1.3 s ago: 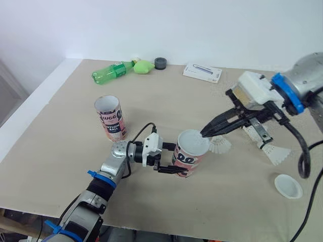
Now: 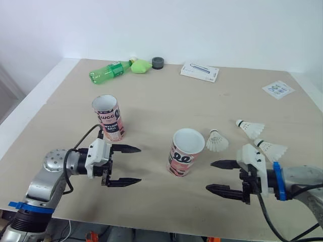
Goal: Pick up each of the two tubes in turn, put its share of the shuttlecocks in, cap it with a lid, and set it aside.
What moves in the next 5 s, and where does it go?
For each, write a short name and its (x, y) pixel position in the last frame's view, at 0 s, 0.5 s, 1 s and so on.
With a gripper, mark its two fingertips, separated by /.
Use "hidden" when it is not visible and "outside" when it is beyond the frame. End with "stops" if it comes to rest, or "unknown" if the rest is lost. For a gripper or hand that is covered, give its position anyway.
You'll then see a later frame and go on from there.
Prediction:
pink patterned tube with white cap: (185, 152) (194, 147) (204, 142) (213, 136) (297, 115) (317, 134) (315, 140) (314, 138) (312, 136) (311, 133) (308, 135)
left gripper: (141, 150)/(142, 180) (146, 147)/(149, 175) (150, 143)/(156, 170) (154, 140)/(163, 165) (171, 131)/(179, 153) (179, 125)/(187, 147) (182, 122)/(190, 144) (182, 122)/(190, 144) (182, 122)/(190, 144) stops
right gripper: (210, 164)/(205, 188) (209, 155)/(203, 177) (208, 146)/(201, 166) (207, 137)/(198, 155) (295, 115)/(283, 123) (320, 129)/(308, 135) (317, 136)/(305, 141) (316, 133)/(304, 139) (313, 131)/(301, 136) (310, 128)/(298, 134) (306, 131)/(293, 137)

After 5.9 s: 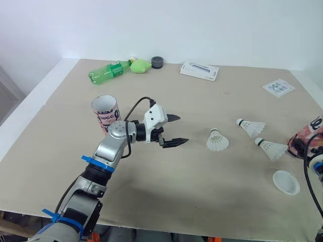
pink tube with nylon ball label: (107, 118) (107, 119) (108, 118) (108, 118) (108, 118) (109, 117) (109, 116) (110, 114) (114, 114) (134, 129) (150, 141)
left gripper: (181, 118)/(189, 140) (181, 117)/(189, 139) (177, 122)/(185, 144) (155, 143)/(162, 166) (114, 146)/(130, 162) (94, 142)/(114, 151) (98, 125)/(119, 132) (104, 118)/(124, 124) (109, 116)/(128, 122) (131, 127)/(141, 142) (147, 135)/(150, 157)
right gripper: (309, 134)/(293, 141) (313, 143)/(290, 148) (302, 160)/(279, 157) (245, 141)/(229, 160) (200, 148)/(190, 169) (193, 145)/(184, 165) (195, 144)/(185, 163) (198, 144)/(186, 162) (199, 143)/(187, 161) (213, 150)/(200, 167) (218, 149)/(201, 160)

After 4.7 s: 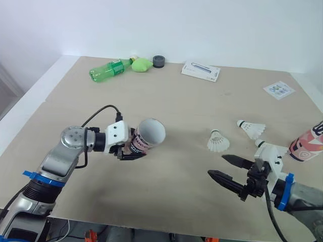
pink patterned tube with white cap: (310, 139) (309, 139) (308, 138) (308, 138) (308, 138) (308, 138) hidden (319, 147) (315, 143) stops
pink tube with nylon ball label: (145, 138) (153, 143) (150, 141) (150, 141) (152, 143) (153, 144) (156, 144) (161, 145) (181, 153) (182, 150) (181, 149)
white shuttlecock: (218, 141) (216, 140) (221, 139) (219, 139) (208, 134) (195, 130) (175, 134) hidden hidden hidden hidden
white shuttlecock: (272, 150) (270, 149) (268, 148) (268, 148) hidden hidden (273, 151) hidden (277, 152) (277, 152) (278, 149)
white shuttlecock: (251, 129) (249, 128) (248, 127) (248, 127) (248, 127) (248, 127) hidden (260, 132) (256, 130) stops
white round plastic lid: hidden (284, 183) (283, 182) (283, 182) (283, 181) (284, 181) (288, 185) (294, 191) (290, 186) stops
left gripper: (143, 133)/(147, 154) (149, 137)/(153, 159) (146, 137)/(149, 158) (146, 138)/(148, 160) (147, 139)/(149, 161) (148, 141)/(149, 162) (151, 141)/(152, 162) (156, 142)/(157, 163) (173, 148)/(174, 170) (174, 146)/(176, 167) (173, 145)/(176, 166)
right gripper: (221, 156)/(207, 171) (217, 145)/(197, 153) (220, 143)/(197, 145) (215, 141)/(207, 141) (208, 140)/(204, 141) (199, 137)/(197, 142) (192, 134)/(187, 147) (236, 138)/(224, 159) (295, 173)/(276, 182) (293, 157)/(273, 164) (288, 155)/(275, 159)

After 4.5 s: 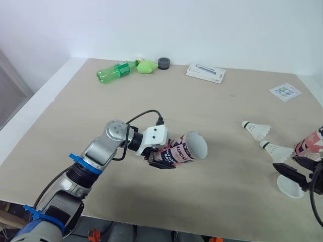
pink patterned tube with white cap: (315, 143) (314, 142) (313, 140) (312, 140) hidden (313, 140) (312, 140) (311, 139) stops
pink tube with nylon ball label: (182, 150) (181, 149) (180, 147) (180, 147) (180, 146) (179, 145) (179, 145) (178, 144) stops
white shuttlecock: (277, 152) (278, 149) (279, 146) (256, 138) (211, 133) (198, 139) hidden hidden hidden hidden hidden
white shuttlecock: (256, 130) (255, 129) (253, 128) (253, 128) (254, 129) (254, 129) (254, 128) (252, 127) (250, 126) (235, 118) (211, 127)
white round plastic lid: (290, 186) (289, 185) (288, 183) (288, 183) (288, 185) (288, 185) (288, 185) (286, 183) (285, 181) stops
left gripper: (174, 146)/(176, 167) (173, 145)/(176, 166) (173, 144)/(175, 165) (173, 143)/(175, 164) (173, 142)/(175, 163) (172, 142)/(175, 163) (172, 142)/(174, 163) (171, 141)/(173, 162) stops
right gripper: (293, 157)/(273, 164) (288, 155)/(275, 159) (284, 152)/(277, 155) (259, 147)/(255, 149) (217, 143)/(214, 146) (222, 141)/(218, 148) (247, 134)/(240, 144) (251, 133)/(242, 139) (246, 130)/(240, 131) (237, 126)/(234, 127) (218, 135)/(215, 138)

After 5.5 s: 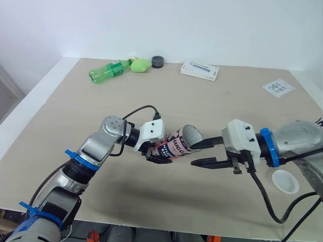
pink tube with nylon ball label: (177, 143) (178, 143) (179, 143) (179, 142) (179, 142) (182, 144) (185, 145) (188, 146) (187, 150) (185, 152) (184, 153)
white shuttlecock: (189, 138) (189, 138) (188, 139) (187, 139) (187, 139) (188, 138) (190, 138) (191, 137) (189, 140) (187, 143) (187, 145)
left gripper: (171, 141)/(173, 162) (171, 141)/(173, 162) (172, 140)/(174, 161) (172, 140)/(174, 161) (172, 140)/(174, 161) (177, 141)/(180, 162) (183, 142)/(187, 163) (188, 144)/(194, 164) (186, 147)/(192, 168) (184, 149)/(191, 170) (183, 150)/(190, 171)
right gripper: (190, 148)/(190, 163) (212, 133)/(212, 137) (188, 142)/(190, 146) (186, 140)/(188, 144) (185, 138)/(187, 141) (215, 144)/(212, 151) (245, 150)/(238, 162) (276, 155)/(263, 172) (292, 162)/(283, 182) (292, 163)/(284, 180) (288, 167)/(284, 177)

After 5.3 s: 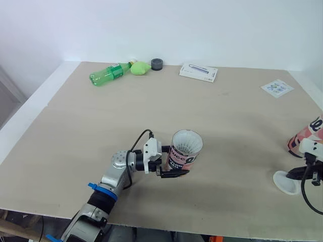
pink tube with nylon ball label: (184, 153) (186, 151) (191, 150) stops
white shuttlecock: (186, 145) (188, 143) (195, 142) (196, 142) hidden hidden hidden hidden hidden hidden hidden
white round plastic lid: (287, 183) (264, 162) (235, 140) (212, 139) (200, 139) (197, 139) stops
left gripper: (183, 150)/(190, 171) (185, 148)/(192, 169) (190, 146)/(196, 169) stops
right gripper: (288, 173)/(286, 176) (263, 148)/(261, 153) (229, 124)/(229, 127) (200, 125)/(202, 129) (187, 129)/(189, 132) (184, 129)/(186, 132) (185, 128)/(187, 131) (189, 128)/(191, 131) (194, 127)/(195, 131) (196, 129)/(197, 133) (194, 133)/(196, 137)

